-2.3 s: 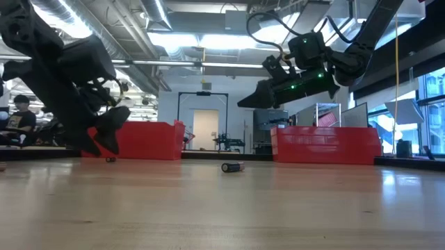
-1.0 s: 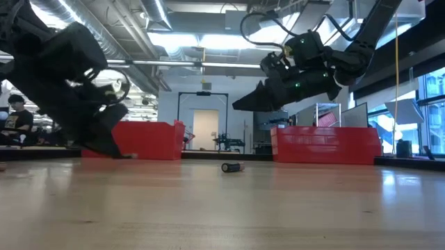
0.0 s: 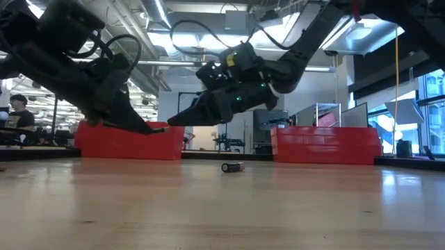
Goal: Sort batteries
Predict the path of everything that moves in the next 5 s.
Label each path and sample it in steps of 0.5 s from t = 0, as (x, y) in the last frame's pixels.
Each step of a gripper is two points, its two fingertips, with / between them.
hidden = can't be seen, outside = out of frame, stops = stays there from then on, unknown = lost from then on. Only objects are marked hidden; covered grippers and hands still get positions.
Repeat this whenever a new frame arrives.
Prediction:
black battery: (159, 130) (159, 133) (174, 131) (232, 116) hidden hidden hidden hidden hidden hidden hidden
robot's left gripper: (148, 131)/(148, 131) (151, 127)/(152, 127) (149, 129)/(151, 128) (143, 134)/(147, 132) (144, 134)/(149, 133) (144, 134)/(149, 133) (144, 134)/(149, 133) (152, 117)/(156, 114) (121, 108)/(124, 104) (87, 119)/(92, 115) outside
robot's right gripper: (171, 122)/(170, 122) (162, 123)/(159, 123) (171, 143)/(171, 143) (254, 113)/(254, 112) (306, 124)/(307, 124) (307, 144)/(309, 144) (306, 121)/(311, 122) (280, 91)/(283, 92) (237, 82)/(234, 84) (195, 101)/(194, 103) (193, 127)/(193, 126)

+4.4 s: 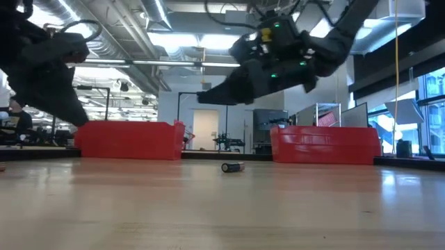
robot's left gripper: (84, 122)/(88, 119) (3, 144)/(5, 137) (37, 127)/(42, 120) (92, 106)/(98, 101) (104, 110)/(110, 106) (121, 109)/(127, 106) (180, 99)/(183, 99) (184, 101)/(188, 101) (184, 102)/(189, 101) (185, 102)/(189, 102) (179, 76)/(183, 72)
robot's right gripper: (200, 99)/(200, 100) (192, 125)/(192, 125) (224, 116)/(215, 118) (233, 149)/(216, 148) (236, 179)/(229, 178) (295, 123)/(293, 124) outside outside outside outside (371, 83)/(368, 86)

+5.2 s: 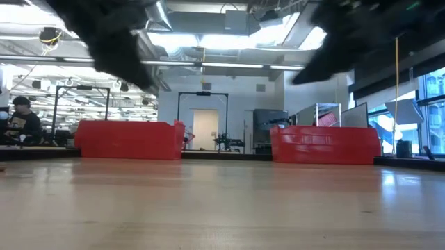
silver battery: hidden hidden hidden hidden hidden (6, 161) (65, 135) (168, 92) hidden hidden hidden
robot's left gripper: (149, 86)/(153, 83) outside/(1, 96) outside outside outside outside (59, 133)/(60, 133) (170, 88)/(170, 88) (144, 112)/(145, 112) (155, 95)/(155, 95) (157, 77)/(157, 77)
robot's right gripper: (297, 81)/(295, 84) (213, 105)/(211, 106) (191, 102)/(187, 106) (190, 104)/(187, 109) (191, 107)/(188, 112) (200, 122)/(196, 125) (234, 142)/(230, 142) (226, 130)/(225, 131) (228, 124)/(230, 124) (227, 119)/(229, 119) (226, 119)/(229, 120)

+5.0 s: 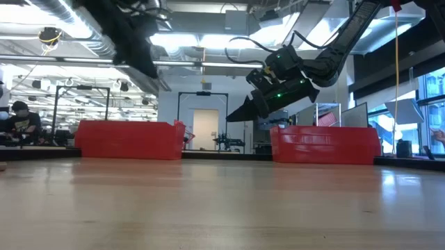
copper-topped battery: (1, 167) (1, 167) (1, 167) (2, 167) (20, 161) (107, 130) (172, 86) (181, 78) (181, 77) (192, 84) (252, 109)
robot's left gripper: (157, 77)/(157, 77) (74, 80)/(74, 80) outside outside outside (100, 133)/(100, 132) (185, 71)/(185, 71) (182, 77)/(182, 77) (182, 78)/(183, 77) (181, 79)/(182, 78) (159, 110)/(166, 105)
robot's right gripper: (226, 119)/(229, 120) (210, 112)/(211, 113) (203, 101)/(205, 102) (203, 101)/(206, 102) (205, 112)/(204, 114) (203, 117)/(192, 120) (176, 71)/(170, 77) (196, 70)/(191, 75) (187, 66)/(179, 72) (184, 73)/(184, 73) (255, 101)/(256, 101)

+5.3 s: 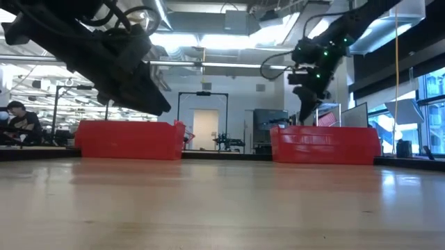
red plastic bin: (325, 145) (325, 145) (325, 145) (325, 145) (325, 145) (326, 145) (329, 144) (332, 144) (316, 143) stops
robot's left gripper: (161, 111)/(168, 107) (159, 113)/(166, 110) (159, 114)/(165, 111) (167, 112)/(175, 111) (168, 119)/(175, 119) stops
robot's right gripper: (298, 119)/(298, 119) (305, 137)/(306, 137) (302, 124)/(308, 125) (302, 93)/(303, 94) (330, 117)/(328, 114) (338, 131)/(335, 130) (331, 130)/(331, 130) (312, 127)/(314, 127) (277, 117)/(284, 121) (332, 76)/(328, 83) (356, 144)/(347, 142)

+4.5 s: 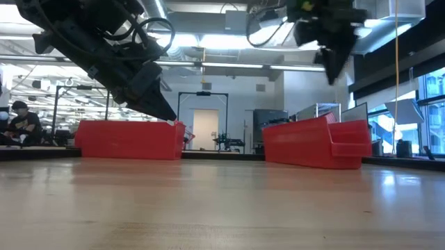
red plastic bin: (316, 143) (315, 143) (315, 143) (317, 143) (326, 143) (313, 142) (312, 143) stops
robot's left gripper: (168, 117)/(174, 117) (168, 116)/(174, 116) (168, 117)/(174, 116) (168, 117)/(174, 116) (168, 117)/(174, 116) (168, 117)/(174, 116) (168, 117)/(174, 116) (168, 117)/(175, 116) (172, 95)/(180, 92) (159, 76)/(165, 77) (133, 106)/(132, 110)
robot's right gripper: (332, 76)/(328, 83) (356, 144)/(347, 142) (345, 150)/(336, 147) (347, 154)/(340, 152) (334, 152)/(332, 152) (321, 150)/(319, 149) (322, 150)/(319, 149) (319, 138)/(311, 138) (297, 101)/(292, 101) (300, 87)/(291, 88) (333, 78)/(327, 77)

